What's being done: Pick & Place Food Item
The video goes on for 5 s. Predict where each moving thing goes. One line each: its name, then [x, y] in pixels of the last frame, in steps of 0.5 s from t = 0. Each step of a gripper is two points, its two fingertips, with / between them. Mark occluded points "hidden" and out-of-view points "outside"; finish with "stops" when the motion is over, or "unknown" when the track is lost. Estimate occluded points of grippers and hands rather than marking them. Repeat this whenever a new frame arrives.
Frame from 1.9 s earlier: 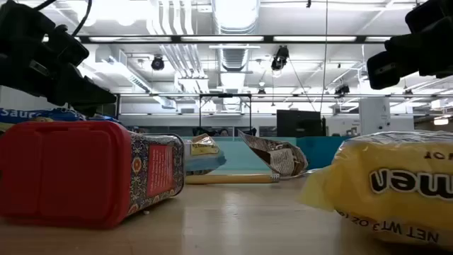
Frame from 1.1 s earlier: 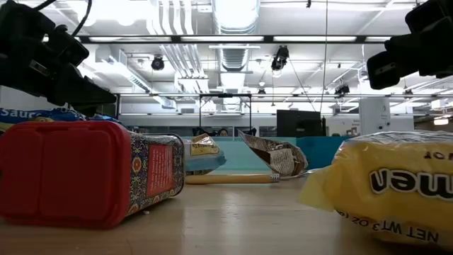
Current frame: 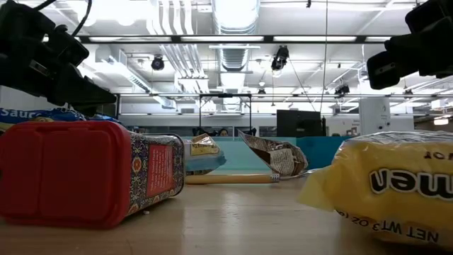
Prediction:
robot's left gripper: [114, 101]/[112, 99] [114, 101]/[112, 99] [114, 101]/[112, 99] [114, 101]/[112, 99] [117, 91]/[115, 88] [124, 48]/[122, 45] [124, 41]/[122, 38] [129, 39]/[128, 37] [137, 49]/[136, 47] [139, 53]/[138, 51] [139, 54]/[138, 51]
robot's right gripper: [390, 43]/[387, 45] [390, 43]/[387, 45] [390, 43]/[387, 45] [390, 44]/[387, 45] [390, 43]/[387, 45] [390, 44]/[387, 45] outside outside outside [330, 21]/[329, 22] [326, 54]/[326, 55]

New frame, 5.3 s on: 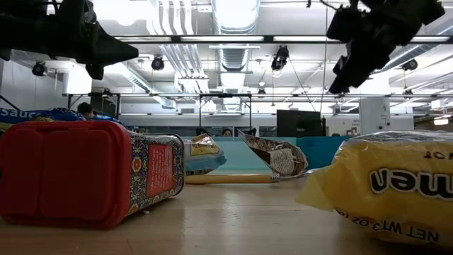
small clear spice jar: hidden hidden hidden hidden hidden hidden hidden hidden hidden [355, 130] [316, 108]
robot's left gripper: [139, 54]/[138, 52] [139, 54]/[138, 52] [138, 58]/[138, 56] [138, 59]/[138, 57] [138, 61]/[138, 60] [138, 62]/[138, 60] [138, 62]/[138, 60] [138, 62]/[138, 60] [138, 60]/[138, 58] [141, 54]/[141, 51] [168, 62]/[169, 60]
robot's right gripper: [332, 91]/[330, 94] [359, 111]/[338, 117] [430, 120]/[385, 124] [442, 165]/[394, 159] [439, 181]/[393, 172] [418, 170]/[376, 162] [405, 169]/[379, 164] [404, 169]/[380, 164] [402, 164]/[383, 160] [362, 133]/[352, 132] [313, 108]/[311, 108]

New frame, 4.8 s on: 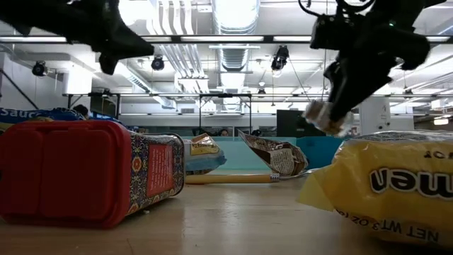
small clear spice jar: [328, 118] [297, 93] [277, 73] [265, 68] [253, 74] [246, 70] [244, 68] [244, 68] [245, 68] [232, 79] [209, 110]
robot's left gripper: [156, 52]/[156, 50] [187, 70]/[188, 68] [200, 71]/[203, 64] [222, 66]/[230, 46] [238, 69]/[245, 47] [243, 71]/[247, 50] [243, 72]/[243, 51] [241, 69]/[241, 56] [242, 66]/[242, 53] [227, 81]/[231, 74] [204, 113]/[210, 110]
robot's right gripper: [330, 119]/[324, 120] [296, 94]/[296, 96] [275, 74]/[276, 78] [262, 68]/[265, 72] [250, 74]/[254, 77] [245, 72]/[248, 76] [241, 65]/[244, 70] [242, 66]/[245, 71] [241, 63]/[245, 73] [258, 91]/[267, 98] [260, 95]/[269, 101]

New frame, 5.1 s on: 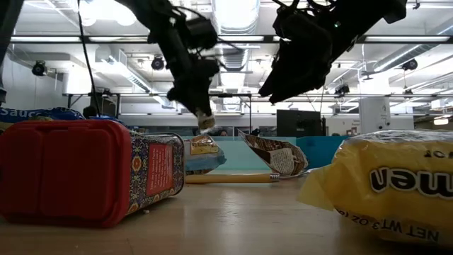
small clear spice jar: [204, 118] [199, 137] [196, 142] hidden hidden hidden hidden hidden hidden hidden hidden
robot's left gripper: [202, 121]/[208, 118] [196, 140]/[203, 139] [193, 144]/[199, 143] [190, 151]/[196, 151] [190, 153]/[197, 152] [189, 143]/[202, 140] [197, 101]/[211, 89] [182, 90]/[192, 70] [185, 76]/[191, 57] [184, 78]/[191, 56] [182, 81]/[190, 59]
robot's right gripper: [261, 96]/[270, 103] [264, 100]/[272, 105] [264, 100]/[272, 106] [264, 101]/[272, 106] [264, 101]/[272, 106] [268, 106]/[276, 111] [307, 131]/[316, 134] [385, 128]/[402, 124] outside outside outside

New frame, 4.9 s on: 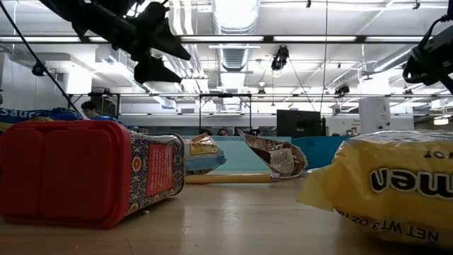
yellow and white snack bag: hidden hidden hidden hidden hidden [419, 111] [380, 98] [357, 86] [359, 88] [349, 102] [337, 116]
robot's left gripper: [182, 81]/[190, 59] [182, 82]/[190, 59] [181, 82]/[190, 59] [181, 83]/[189, 60] [181, 83]/[189, 61] [177, 87]/[186, 66] [175, 91]/[183, 70] [173, 92]/[182, 72] [177, 85]/[186, 66] stops
robot's right gripper: outside outside outside outside outside [428, 80]/[428, 79] [376, 67]/[377, 67] [356, 57]/[356, 57] [356, 62]/[356, 62] [344, 79]/[344, 79] [325, 104]/[326, 104]

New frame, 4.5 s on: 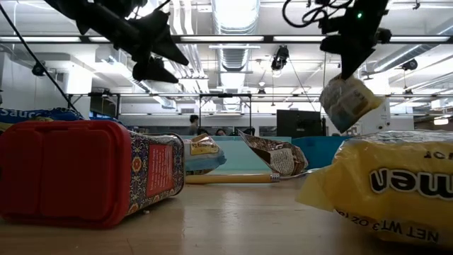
yellow and white snack bag: [349, 102] [337, 116] [325, 130] [314, 142] [311, 144] stops
robot's left gripper: [178, 82]/[188, 65] [178, 83]/[187, 66] [178, 83]/[187, 66] [178, 83]/[187, 66] [177, 83]/[187, 66] [177, 83]/[187, 66] [177, 83]/[187, 66] [179, 81]/[188, 66] [179, 81]/[188, 66] [182, 79]/[188, 61] [188, 61]/[178, 29]
robot's right gripper: [344, 79]/[344, 79] [325, 104]/[326, 104] [320, 125]/[320, 125] [320, 137]/[321, 137] [317, 138]/[322, 138] [311, 124]/[320, 124] [331, 107]/[339, 109] [396, 115]/[401, 118] outside outside outside

